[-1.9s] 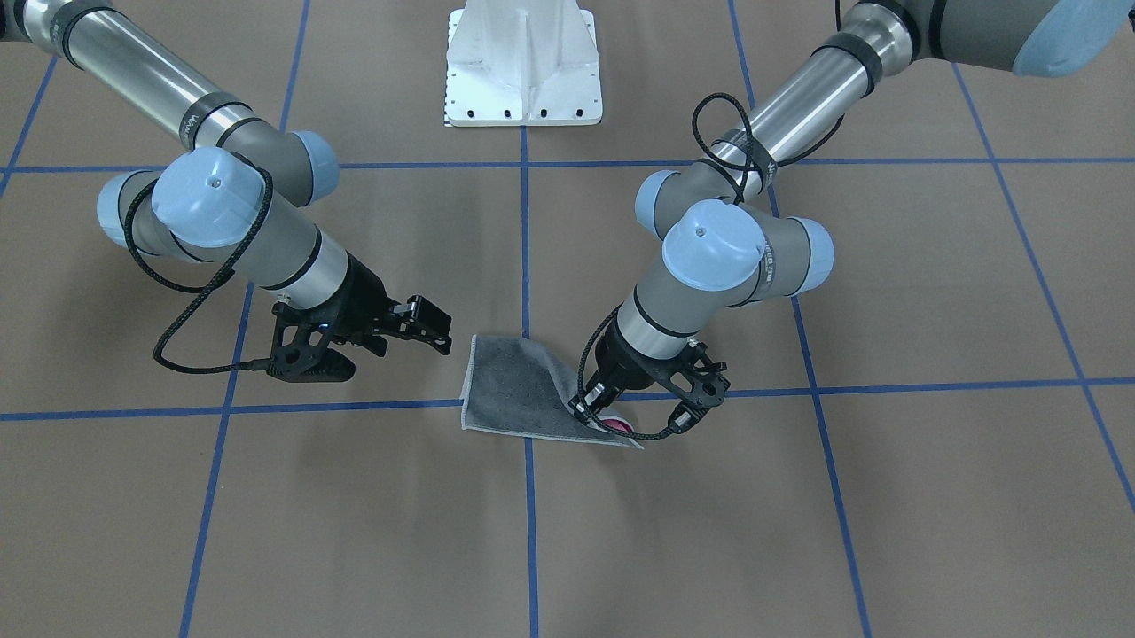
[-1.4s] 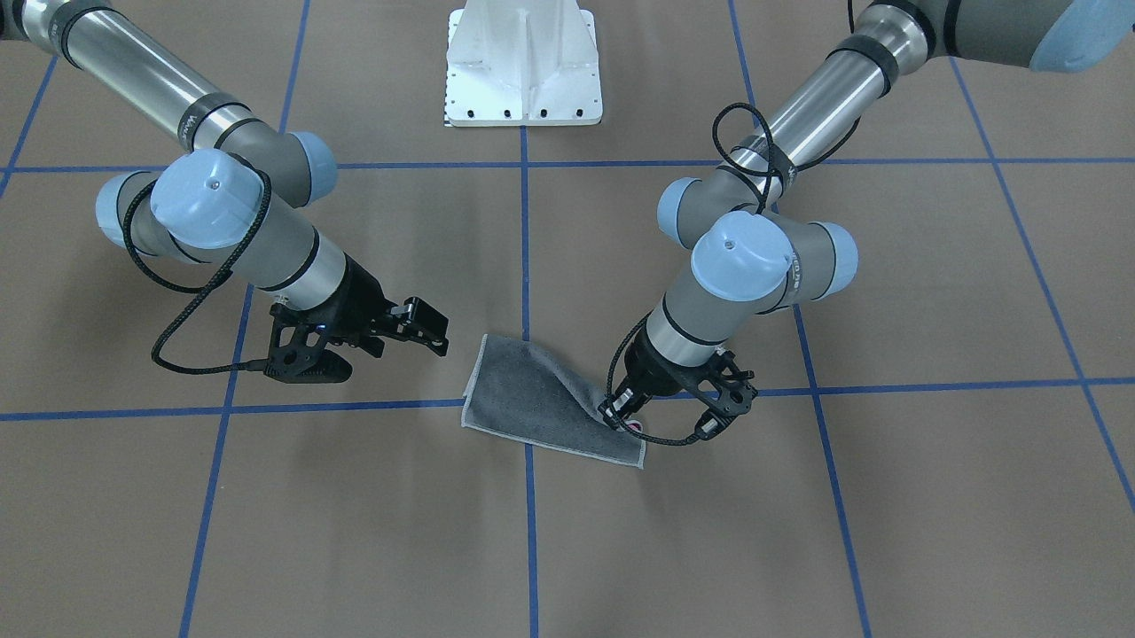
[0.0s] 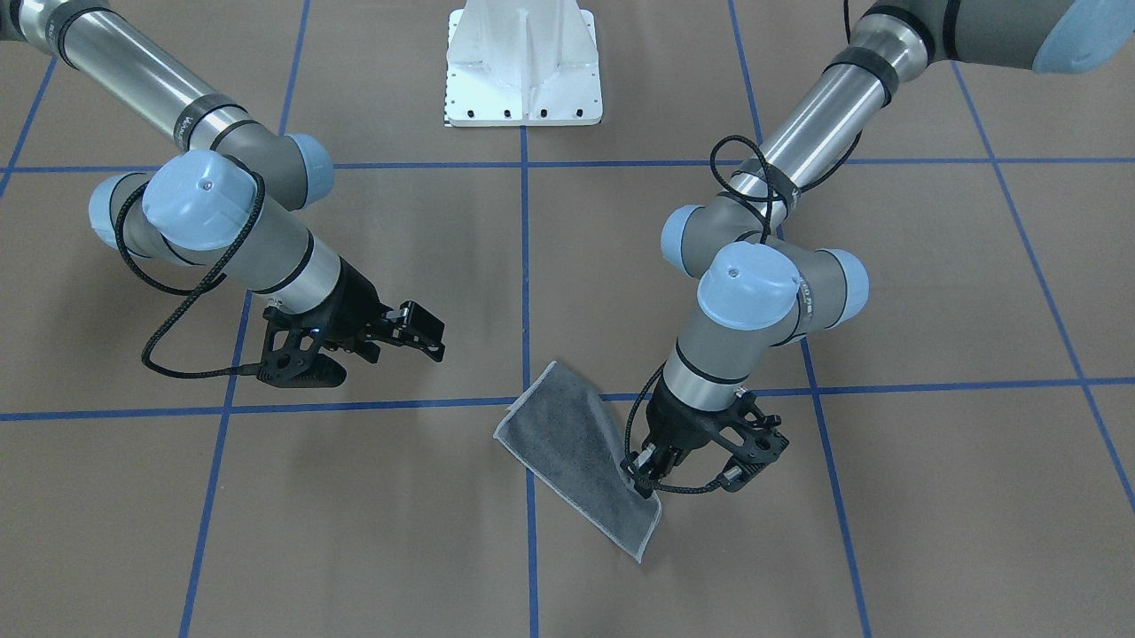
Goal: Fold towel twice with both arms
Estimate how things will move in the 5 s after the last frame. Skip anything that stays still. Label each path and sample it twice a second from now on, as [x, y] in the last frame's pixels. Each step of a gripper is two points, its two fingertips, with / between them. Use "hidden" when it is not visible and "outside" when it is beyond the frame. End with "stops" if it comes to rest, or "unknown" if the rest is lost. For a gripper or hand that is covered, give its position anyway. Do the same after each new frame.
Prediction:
robot's left gripper: [644, 492]/[644, 493] [689, 507]/[656, 530] [777, 493]/[731, 528] [813, 474]/[771, 507] [821, 470]/[780, 504] stops
robot's right gripper: [441, 357]/[381, 359] [448, 356]/[389, 358] [472, 371]/[414, 361] [549, 381]/[495, 359] [581, 389]/[532, 360] [595, 402]/[549, 369] [587, 404]/[544, 370] [582, 405]/[540, 371] [577, 404]/[543, 376] [573, 402]/[548, 381] [563, 394]/[562, 394]

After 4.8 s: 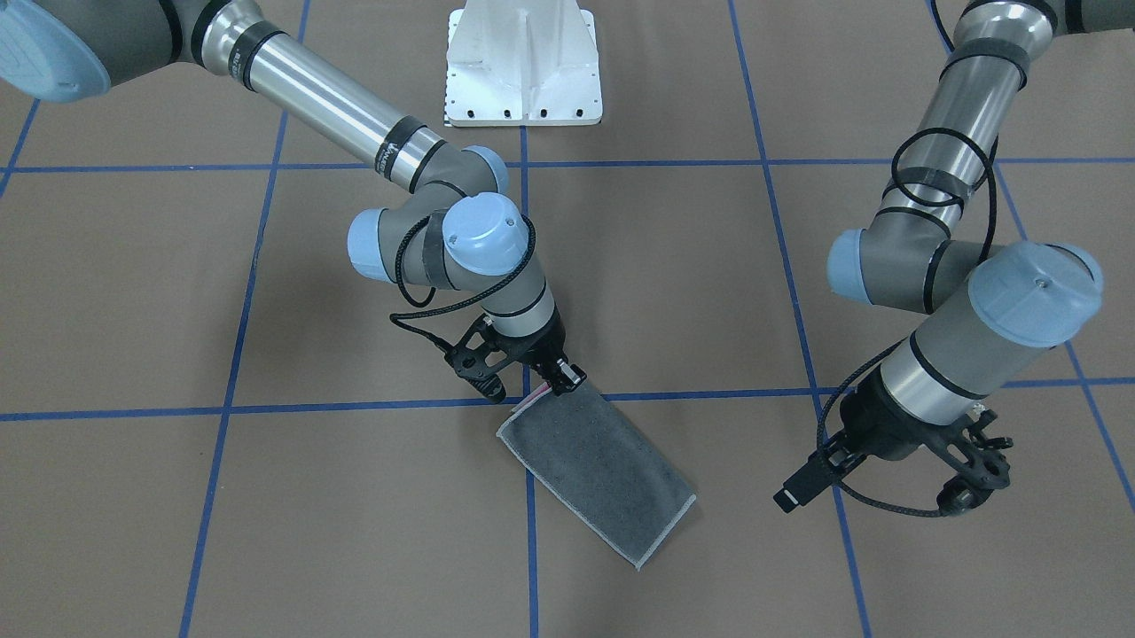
grey towel with pink inner side: [596, 464] [576, 457] [557, 450] [540, 418] [539, 387] [545, 359] [550, 330] [556, 321] [563, 313] [569, 305] [569, 305]
robot's left gripper: [823, 471]/[783, 504] [823, 471]/[783, 504] [823, 470]/[783, 503] [822, 470]/[782, 503] [827, 466]/[788, 499] [828, 465]/[789, 498] [830, 463]/[791, 496] [831, 462]/[792, 494] [830, 461]/[791, 494] [824, 458]/[784, 490] [785, 408]/[745, 432]
robot's right gripper: [566, 395]/[559, 390] [556, 399]/[556, 398] [521, 385]/[521, 385] [511, 345]/[511, 344] [521, 306]/[521, 306] [532, 281]/[531, 280] [556, 259]/[555, 258] [580, 237]/[580, 236] [585, 234]/[584, 233] [592, 238]/[582, 225] [561, 263]/[530, 227]

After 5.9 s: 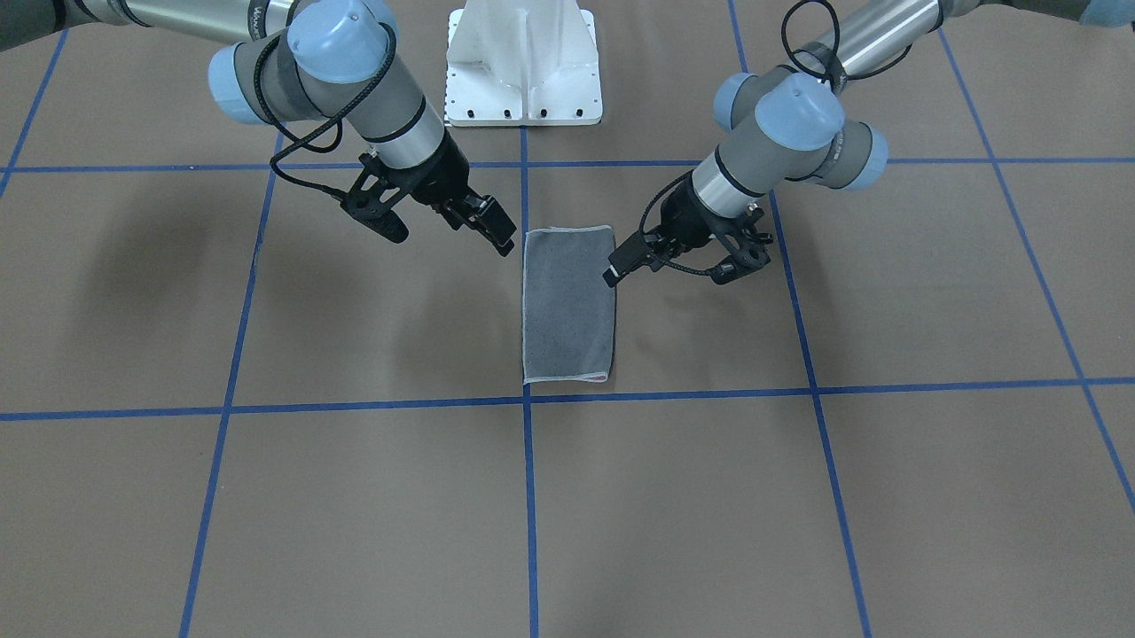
robot's left gripper: [648, 271]/[608, 284] [638, 245]/[598, 256] [626, 238]/[589, 248] [614, 239]/[589, 246] [609, 239]/[588, 244] [605, 240]/[590, 244] [600, 241]/[600, 241] stops
robot's right gripper: [509, 253]/[464, 229] [522, 225]/[468, 218] [523, 218]/[466, 219] [521, 219]/[464, 220] [520, 220]/[463, 221] [518, 220]/[462, 221] [521, 217]/[465, 218] [534, 208]/[479, 210] [561, 221]/[511, 223] [568, 232]/[520, 232] [572, 241]/[524, 239]

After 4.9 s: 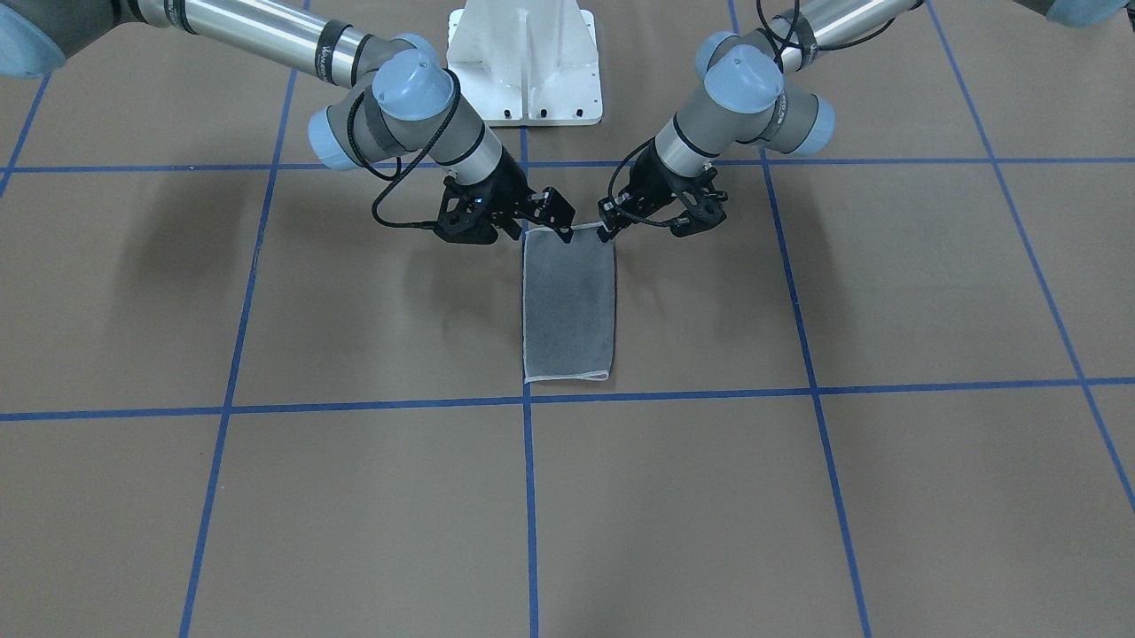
robot's right gripper: [572, 241]/[524, 239] [576, 241]/[528, 239] [577, 237]/[529, 235] [573, 237]/[526, 234] [573, 239]/[528, 235] [575, 240]/[530, 236] [577, 236]/[538, 233] [561, 237]/[558, 237] [561, 239]/[560, 239] [558, 253]/[557, 252] [560, 265]/[558, 265]

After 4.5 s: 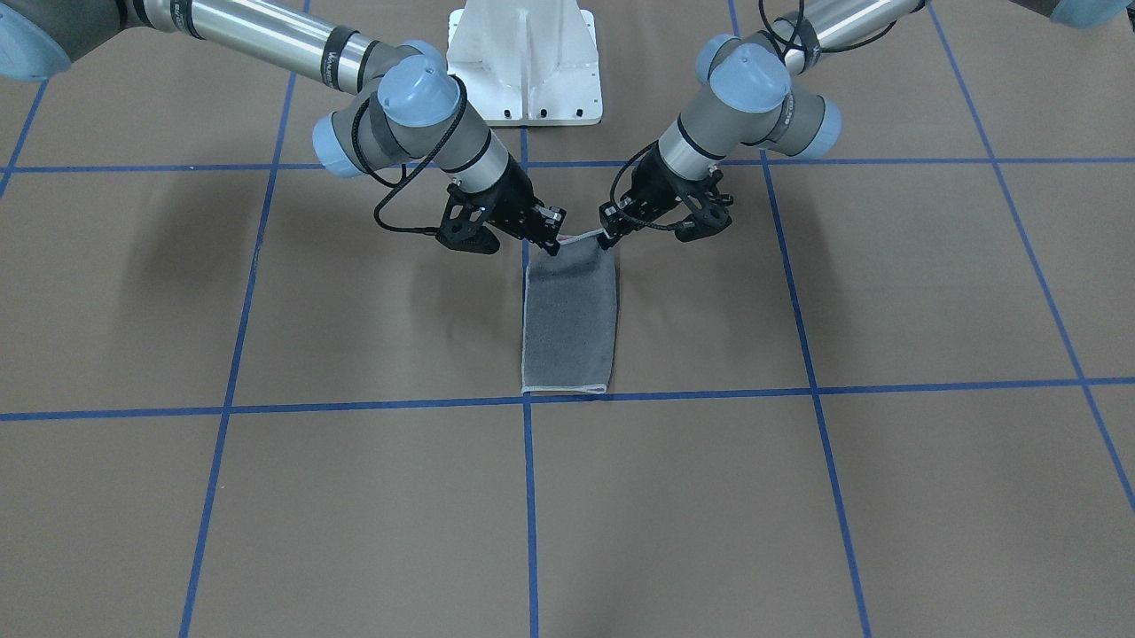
grey towel with pink inner side: [569, 315] [568, 328] [566, 340] [565, 343] [565, 343] [564, 344] [563, 354] [561, 367] [560, 378] [557, 386] [555, 392]
robot's left gripper: [600, 246]/[600, 246] [597, 261]/[596, 261] [585, 295]/[585, 295] [598, 310]/[597, 310] [597, 304]/[596, 304] [595, 303]/[595, 303] [579, 326]/[579, 326] [588, 374]/[588, 375] [574, 385]/[574, 385] [568, 396]/[567, 396] [564, 402]/[564, 403]
robot's right gripper: [558, 253]/[557, 253] [560, 265]/[559, 265] [562, 270]/[560, 269] [561, 270]/[560, 270] [581, 268]/[562, 266] [579, 277]/[532, 272] [546, 287]/[499, 283] [539, 289]/[492, 286] [531, 293]/[485, 289] stops

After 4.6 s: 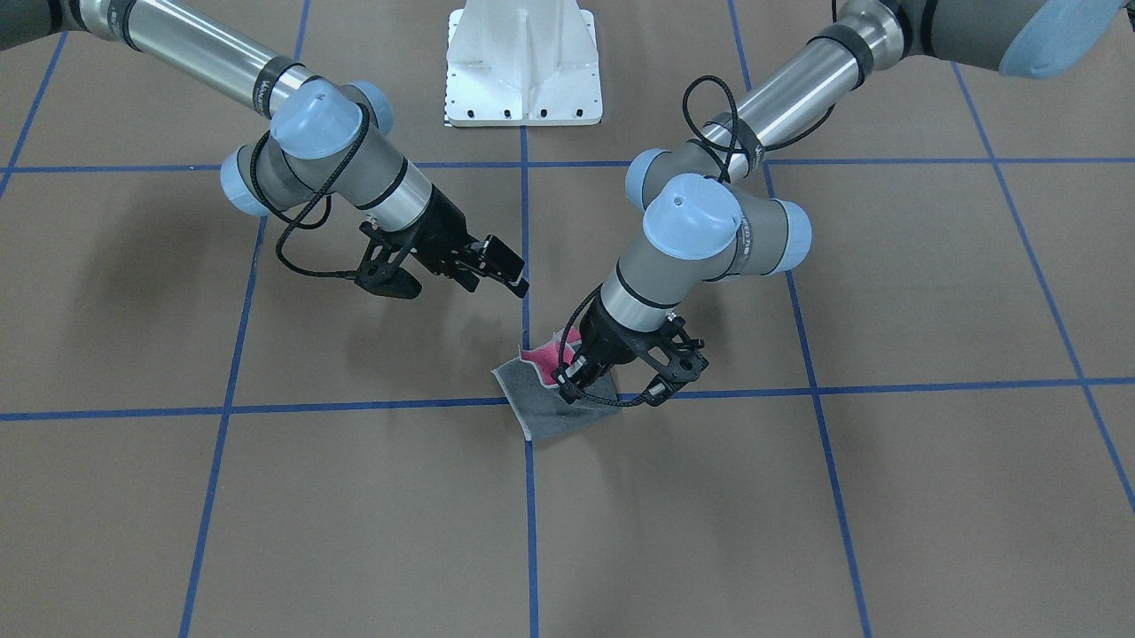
grey towel with pink inner side: [557, 388] [554, 394] [551, 399] [545, 402] [541, 406] stops
robot's left gripper: [567, 399]/[567, 400] [561, 402]/[560, 402] [546, 406]/[546, 406] [536, 411]/[536, 412] [522, 419]/[522, 419] [514, 423]/[514, 423] [510, 401]/[479, 419] [530, 404]/[478, 437] [627, 428]/[580, 465] [836, 402]/[789, 417] [1080, 352]/[1020, 349]
robot's right gripper: [526, 295]/[480, 290] [524, 296]/[478, 291] [523, 296]/[477, 292] [520, 298]/[474, 294] [517, 300]/[471, 296] [514, 302]/[468, 297] [505, 306]/[459, 301] [496, 311]/[449, 306] [482, 318]/[435, 313] [319, 392]/[259, 391] [75, 422]/outside

